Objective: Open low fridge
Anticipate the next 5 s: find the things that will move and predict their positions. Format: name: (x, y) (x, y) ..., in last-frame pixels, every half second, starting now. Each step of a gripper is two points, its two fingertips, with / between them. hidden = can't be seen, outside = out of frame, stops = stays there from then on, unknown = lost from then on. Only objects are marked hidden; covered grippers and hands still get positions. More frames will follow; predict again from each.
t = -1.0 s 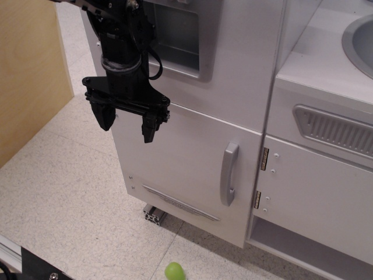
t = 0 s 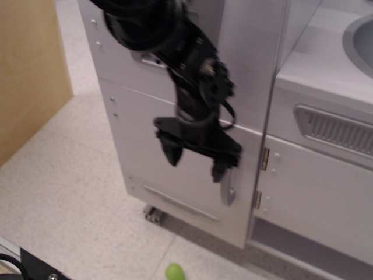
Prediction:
white lower fridge door: (182, 162) (182, 162) (182, 162) (180, 165) (169, 178) (170, 177) (170, 177) (164, 181) (153, 188) (118, 197) (66, 195)
black robot gripper: (174, 166)/(216, 182) (199, 171)/(239, 186) (211, 173)/(242, 185) (210, 179)/(224, 185) (178, 202)/(191, 208) (157, 157)/(191, 171) (196, 142)/(237, 156) (204, 164)/(243, 186) (177, 185)/(214, 208) (131, 193)/(160, 221) (75, 189)/(101, 218)

